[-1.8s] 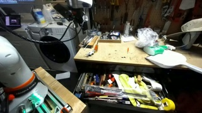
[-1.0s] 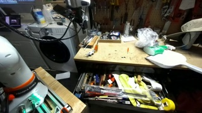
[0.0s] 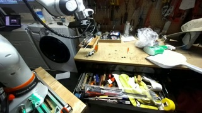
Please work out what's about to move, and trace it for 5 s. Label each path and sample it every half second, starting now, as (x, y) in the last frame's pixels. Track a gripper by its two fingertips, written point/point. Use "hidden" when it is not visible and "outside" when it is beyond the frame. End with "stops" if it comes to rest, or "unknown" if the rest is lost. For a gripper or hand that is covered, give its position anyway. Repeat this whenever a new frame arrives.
orange-handled screwdriver: (97, 47) (97, 47) (97, 47) (97, 47) (97, 47) (97, 47) (97, 47) (98, 47) (98, 47) (98, 55) (97, 65)
gripper: (95, 37)/(86, 38) (97, 43)/(88, 43) (99, 45)/(90, 45) (99, 45)/(90, 45) (100, 46)/(92, 47) (101, 47)/(93, 48) (99, 48)/(95, 49) (99, 49)/(96, 49) (100, 49)/(97, 49) (99, 54)/(96, 54) (99, 63)/(95, 62)

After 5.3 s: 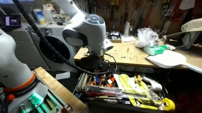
orange-handled screwdriver: (97, 70) (95, 80) (94, 82) (94, 81) (94, 80) (96, 80) (97, 79) (98, 79) (98, 78) stops
gripper: (100, 68)/(96, 67) (100, 80)/(95, 78) (97, 88)/(92, 86) (96, 83)/(91, 82) (96, 83)/(91, 83) (98, 83)/(94, 82) (99, 80)/(95, 79) (101, 77)/(97, 77) (101, 75)/(97, 75) (104, 75)/(95, 74) (105, 77)/(95, 76)

